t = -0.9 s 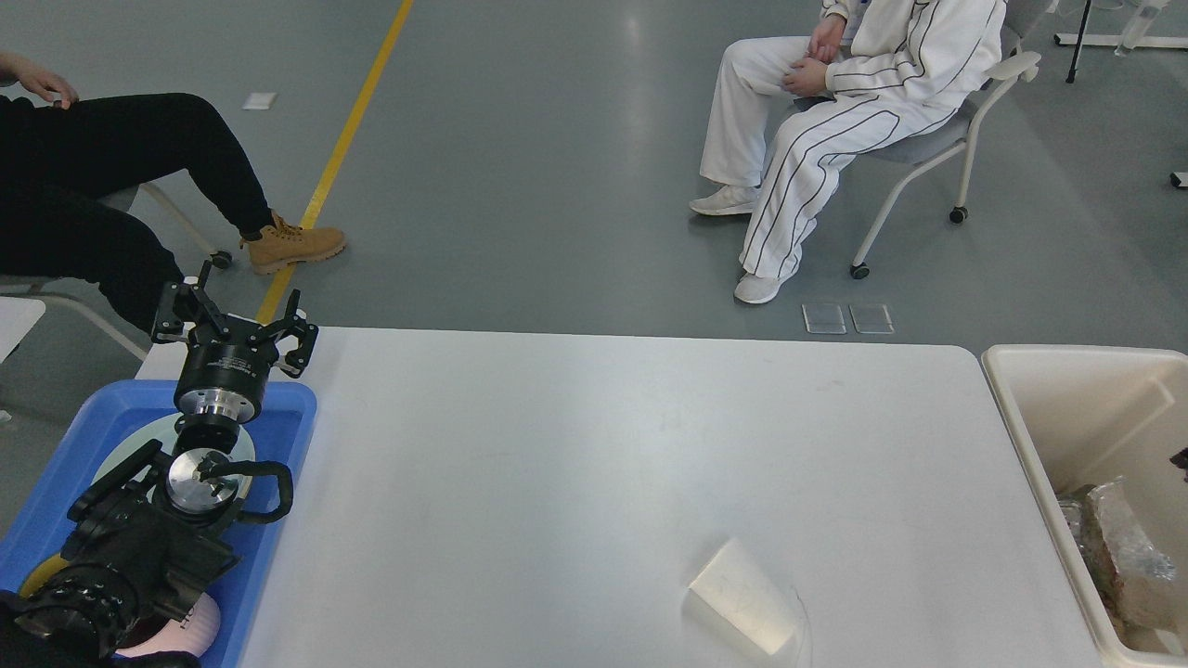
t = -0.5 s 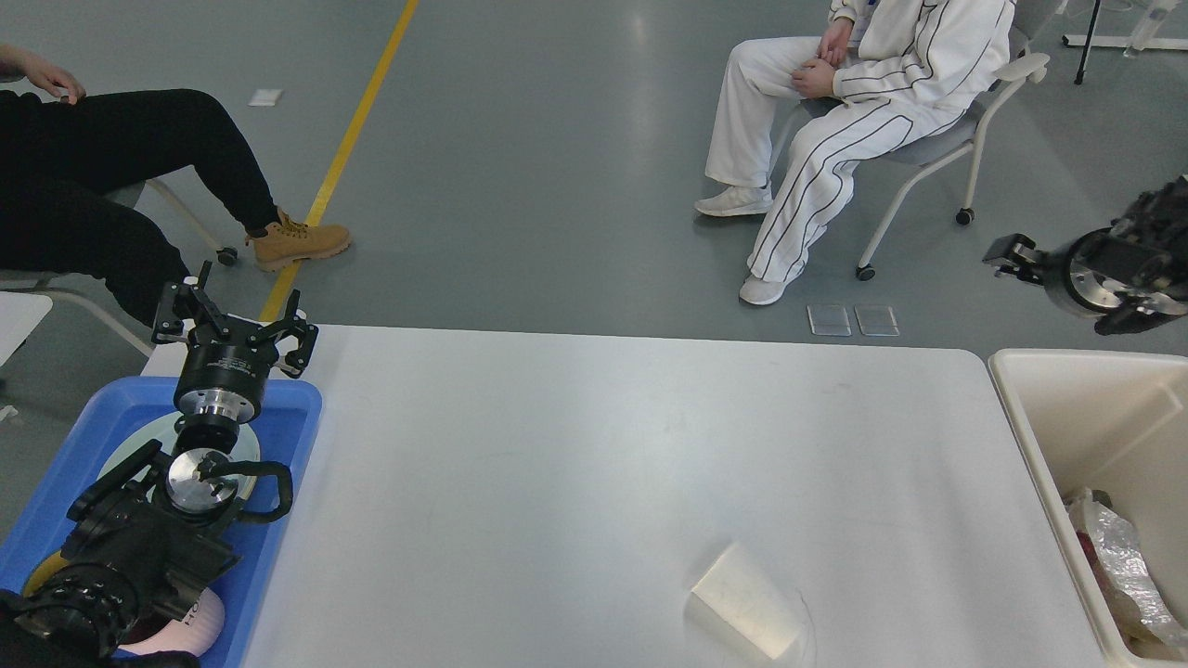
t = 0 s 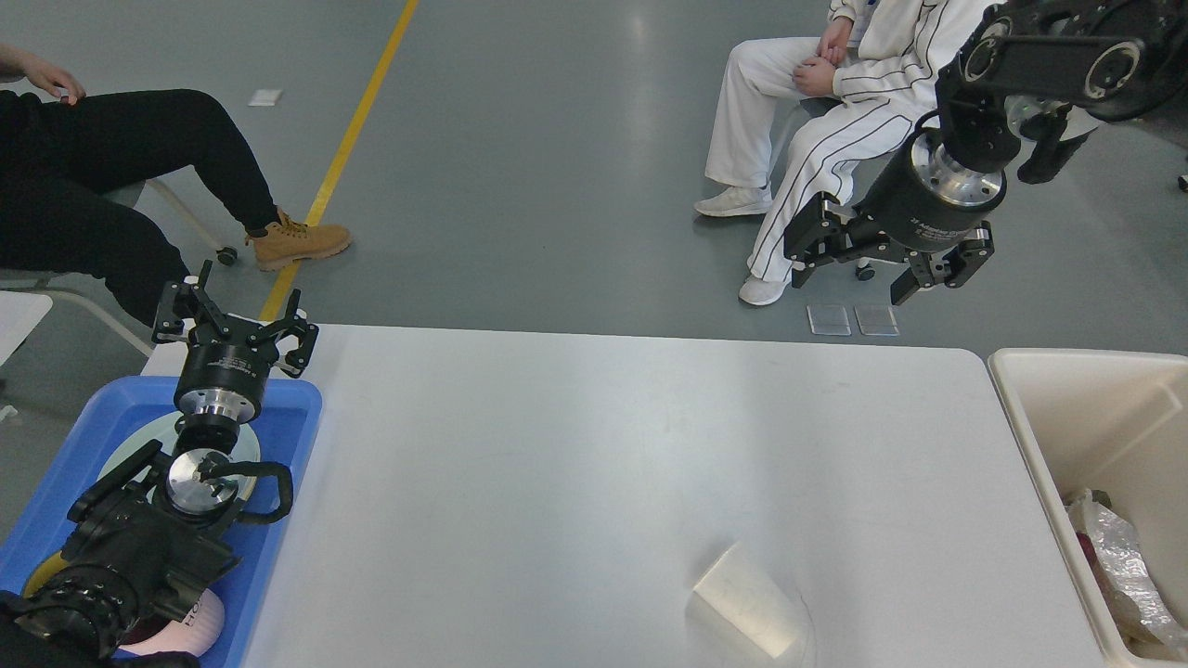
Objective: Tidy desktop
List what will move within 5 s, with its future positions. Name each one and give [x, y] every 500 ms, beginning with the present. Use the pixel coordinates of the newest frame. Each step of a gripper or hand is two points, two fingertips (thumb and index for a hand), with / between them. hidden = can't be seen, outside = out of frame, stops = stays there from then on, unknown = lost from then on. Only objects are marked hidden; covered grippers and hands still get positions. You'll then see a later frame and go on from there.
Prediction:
white paper cup: [744, 601] [744, 601] [744, 601] [744, 601] [744, 601] [739, 593] [734, 436] [789, 298] [1088, 326] [1088, 507] hidden
hand (person in white) on the left: [802, 65]/[793, 76] [800, 65]/[791, 76] [800, 65]/[791, 76] [800, 65]/[791, 76] [800, 65]/[791, 76] [800, 65]/[791, 76] [802, 56]/[792, 67] [814, 57]/[803, 70] [837, 72]/[827, 85] [818, 72]/[809, 85] [787, 66]/[778, 79]
hand (person in white) on the right: [835, 59]/[822, 61] [834, 59]/[820, 61] [832, 58]/[819, 60] [834, 59]/[820, 61] [834, 59]/[820, 61] [834, 59]/[820, 61] [834, 48]/[819, 52] [843, 51]/[828, 53] [865, 61]/[852, 65] [853, 61]/[838, 65] [820, 58]/[806, 61]
robot's right gripper: [802, 275]/[892, 289] [794, 384]/[888, 395] [777, 533]/[860, 521] [762, 619]/[833, 583] [746, 633]/[811, 604] [763, 627]/[772, 622] [735, 506]/[748, 502] [781, 313]/[798, 315] [1035, 345]/[1053, 354] [1117, 427]/outside [1056, 325]/[1085, 394]

